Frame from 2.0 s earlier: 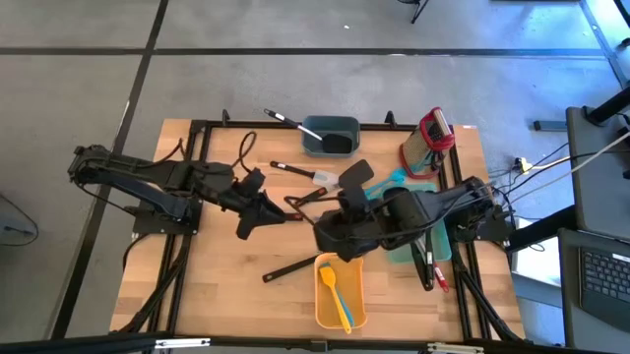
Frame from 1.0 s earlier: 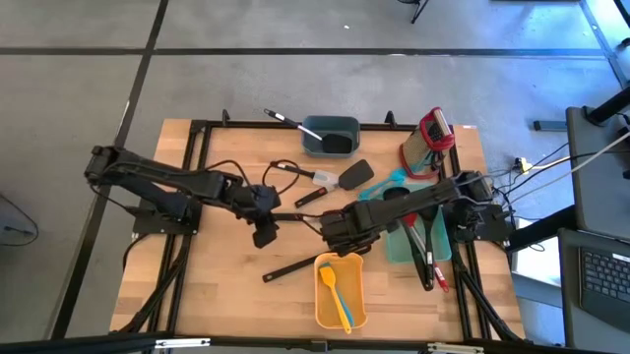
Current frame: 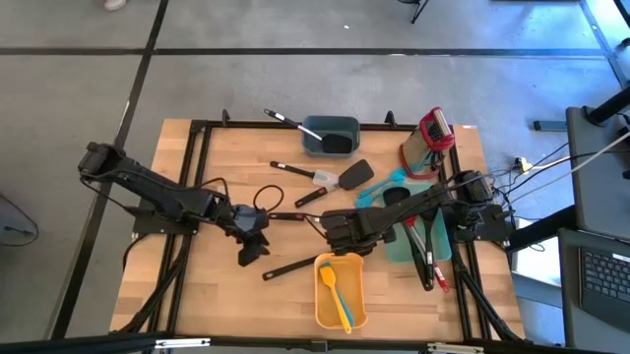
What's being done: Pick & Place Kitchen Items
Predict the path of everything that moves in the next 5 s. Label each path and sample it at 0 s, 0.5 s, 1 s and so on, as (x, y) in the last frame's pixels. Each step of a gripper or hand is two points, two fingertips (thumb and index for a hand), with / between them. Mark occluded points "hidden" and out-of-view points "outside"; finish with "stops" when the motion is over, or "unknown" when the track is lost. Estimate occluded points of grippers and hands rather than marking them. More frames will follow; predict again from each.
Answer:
robot's left gripper: (269, 246)/(269, 254) (276, 241)/(279, 249) (282, 261)/(284, 264) (267, 256)/(271, 257) (262, 262)/(264, 259) (269, 275)/(270, 272) (272, 272)/(273, 270) (277, 268)/(279, 266) stops

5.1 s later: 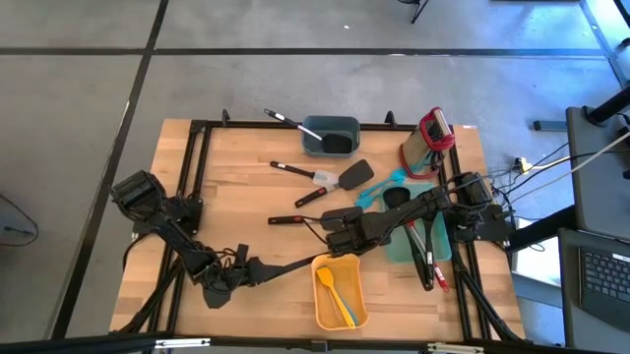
all-black slotted spatula: (316, 256) (316, 256) (316, 256) (316, 257) (316, 254) (317, 248) (321, 208) (319, 159) (316, 131) (313, 127) (312, 132)
robot's left gripper: (281, 270)/(283, 268) (284, 272)/(286, 270) (286, 273)/(287, 271) (287, 272)/(287, 271) (287, 269)/(288, 269) (292, 264)/(292, 264) (294, 220)/(294, 220) (281, 157)/(282, 157) (284, 121)/(284, 121) (275, 119)/(276, 119) (283, 126)/(284, 126)
robot's right gripper: (355, 244)/(355, 244) (355, 245)/(355, 245) (355, 245)/(355, 245) (355, 246)/(355, 246) (342, 229)/(347, 227) (329, 208)/(334, 204) (335, 215)/(339, 211) (350, 206)/(354, 201) (358, 164)/(363, 161) (357, 149)/(363, 146) (356, 147)/(361, 144)

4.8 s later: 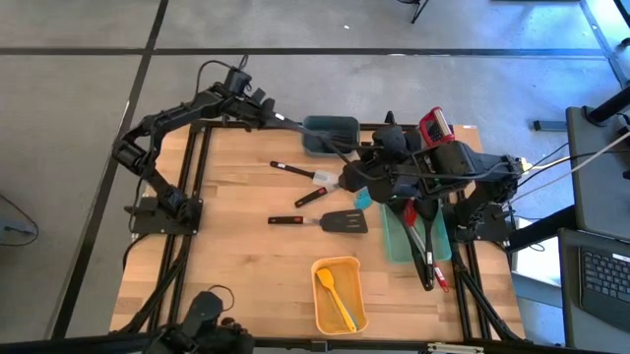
operator's hand: outside outside outside outside outside outside outside (217, 348)/(197, 338) (202, 329)/(175, 321) (200, 332)/(177, 316) outside
robot's left gripper: (283, 127)/(283, 127) (285, 127)/(285, 127) (284, 126)/(286, 125) (283, 130)/(288, 128) (281, 137)/(287, 135) (281, 144)/(287, 143) (275, 134)/(283, 133) (269, 127)/(276, 126) (255, 105)/(261, 101) (266, 75)/(266, 72) (304, 110)/(300, 108)
robot's right gripper: (356, 147)/(362, 144) (355, 146)/(361, 143) (355, 145)/(360, 142) (354, 145)/(360, 142) (354, 145)/(360, 142) (354, 143)/(360, 141) (355, 142)/(360, 140) (354, 142)/(360, 139) (354, 142)/(360, 139) (354, 143)/(360, 140) (349, 160)/(354, 156)

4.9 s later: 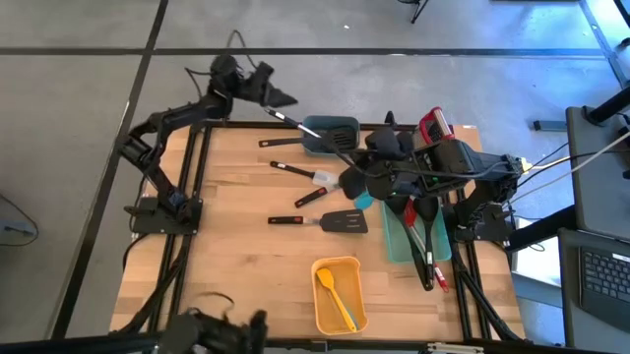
teal tray with serving spoons: (414, 222) (414, 222) (414, 222) (414, 222) (414, 222) (415, 223) (417, 226) (418, 229) (420, 243) (423, 261) (425, 272)
robot's left gripper: (297, 103)/(293, 100) (317, 138)/(315, 139) (319, 159)/(317, 162) (321, 175)/(319, 178) (317, 188)/(315, 191) stops
robot's right gripper: (351, 154)/(356, 151) (353, 173)/(357, 169) (352, 164)/(356, 160) (360, 150)/(364, 147) (397, 154)/(397, 154) (406, 180)/(406, 180) (388, 171)/(388, 171) (397, 188)/(397, 188) (396, 204)/(396, 204) (402, 220)/(402, 220) (404, 231)/(404, 231)

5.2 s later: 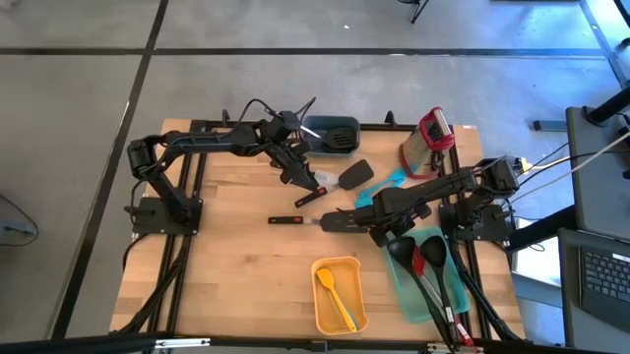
robot's left gripper: (318, 186)/(317, 190) (318, 186)/(317, 190) (318, 186)/(316, 190) (318, 186)/(317, 190) (318, 186)/(317, 190) (317, 191)/(315, 196) (321, 188)/(322, 194) (331, 175)/(335, 180) (309, 181)/(318, 186) (310, 188)/(317, 192) (311, 195)/(316, 199)
robot's right gripper: (404, 231)/(404, 231) (420, 221)/(420, 221) (434, 229)/(434, 229) (423, 215)/(423, 214) (360, 194)/(360, 194) (344, 201)/(344, 201) (347, 225)/(347, 225) (374, 222)/(374, 222) (390, 205)/(390, 205) (381, 201)/(381, 201) (378, 188)/(378, 188)

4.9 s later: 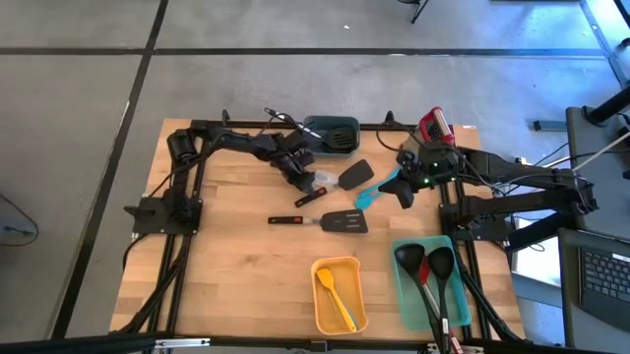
solid black turner with red-marked handle: (339, 183) (339, 183) (339, 184) (339, 184) (338, 185) (330, 179) (320, 172) (314, 182) (305, 190) (308, 188) (310, 184)
robot's left gripper: (309, 193)/(315, 197) (315, 198)/(320, 203) (315, 198)/(321, 203) (315, 198)/(320, 203) (318, 202)/(320, 203) (316, 199)/(318, 200) (296, 189)/(297, 189) (286, 199)/(286, 199) (278, 203)/(278, 204) (280, 201)/(280, 202) (282, 198)/(282, 199)
robot's right gripper: (378, 189)/(378, 189) (378, 188)/(378, 188) (378, 189)/(378, 189) (378, 189)/(378, 189) (379, 189)/(379, 189) (379, 189)/(379, 189) (379, 181)/(379, 181) (359, 177)/(361, 177) (352, 179)/(357, 182) (339, 178)/(343, 180) (335, 179)/(336, 180)

